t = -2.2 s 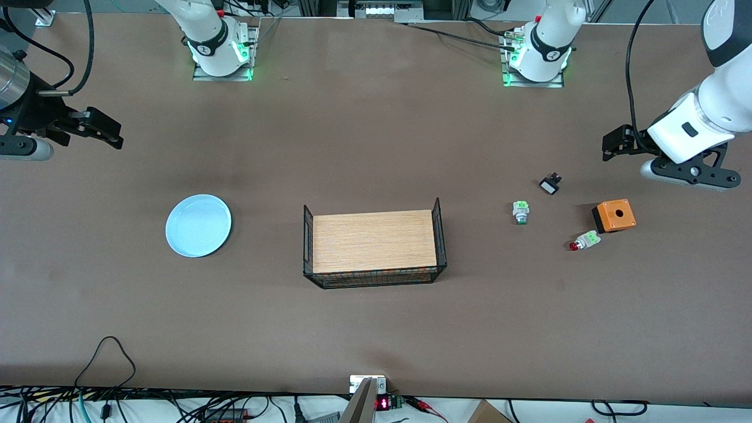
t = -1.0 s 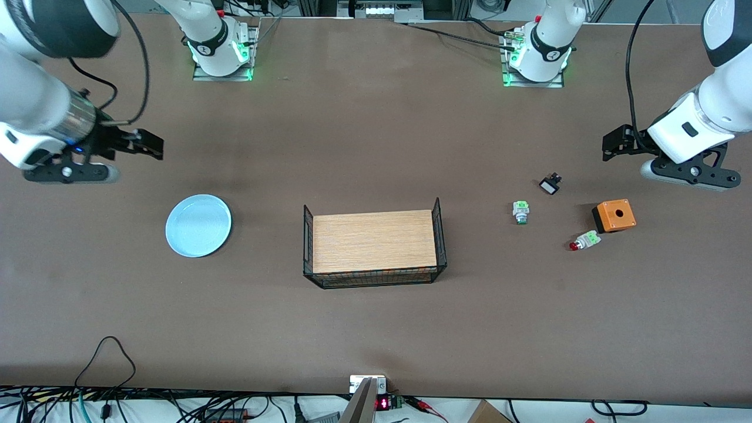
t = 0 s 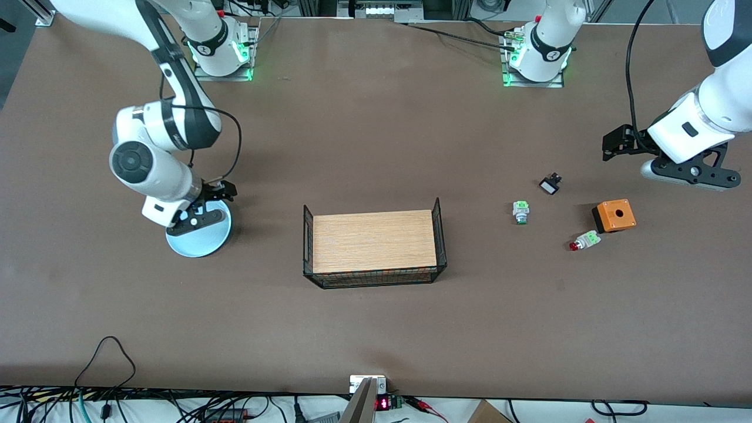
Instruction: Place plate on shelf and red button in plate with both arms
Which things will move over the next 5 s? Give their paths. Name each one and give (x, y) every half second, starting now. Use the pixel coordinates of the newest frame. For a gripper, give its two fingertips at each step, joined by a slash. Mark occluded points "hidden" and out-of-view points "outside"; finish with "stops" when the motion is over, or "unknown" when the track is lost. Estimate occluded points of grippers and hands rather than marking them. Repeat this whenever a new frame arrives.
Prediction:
light blue plate: (199, 226) (199, 226) (199, 226) (205, 227) (214, 229) (224, 231) (287, 208) (344, 198) (374, 206) (375, 217) (376, 224)
robot's right gripper: (195, 209)/(228, 199) (208, 219)/(237, 207) (218, 216)/(232, 210) (224, 213)/(224, 212) (223, 216)/(224, 215) (232, 203)/(233, 203) (299, 170)/(299, 169) (358, 151)/(358, 150) (373, 176)/(373, 175) (376, 186)/(376, 182) (372, 194)/(372, 188)

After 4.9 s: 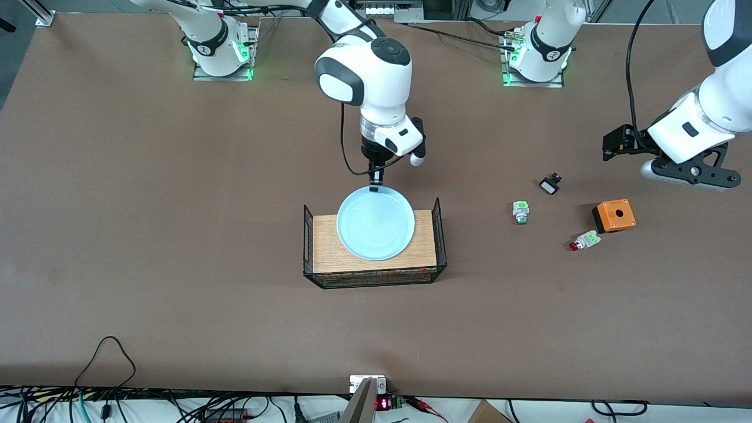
red push button: (585, 241) (585, 241) (585, 241) (585, 241) (585, 241) (585, 241) (585, 241) (585, 241) (585, 241) (583, 240) (527, 220)
robot's left gripper: (605, 157)/(651, 165) (605, 157)/(651, 165) (605, 157)/(650, 165) (571, 161)/(611, 175) (575, 206)/(603, 232) (577, 227)/(597, 254) (574, 225)/(592, 252) (575, 230)/(589, 256) (579, 240)/(585, 252) (580, 237)/(587, 250) (517, 211)/(529, 224)
robot's right gripper: (373, 192)/(373, 187) (364, 194)/(369, 171) (281, 185)/(311, 156) (143, 185)/(191, 168) (76, 155)/(124, 150) (82, 156)/(126, 154) (77, 139)/(122, 140) (77, 138)/(122, 140) (74, 135)/(119, 136) (73, 135)/(119, 136) (69, 131)/(115, 132)

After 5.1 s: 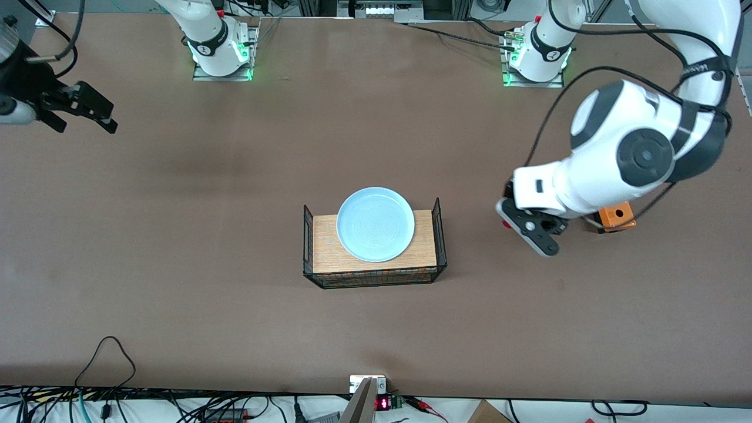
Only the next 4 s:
red push button: (518, 217) hidden hidden hidden hidden (384, 230) stops
robot's left gripper: (506, 206)/(519, 219) (418, 183)/(433, 192) (383, 217)/(398, 224) (375, 224)/(389, 231) (369, 223)/(397, 235) (392, 187)/(430, 203) (461, 154)/(506, 165) (549, 183)/(596, 184) (603, 164)/(652, 166)

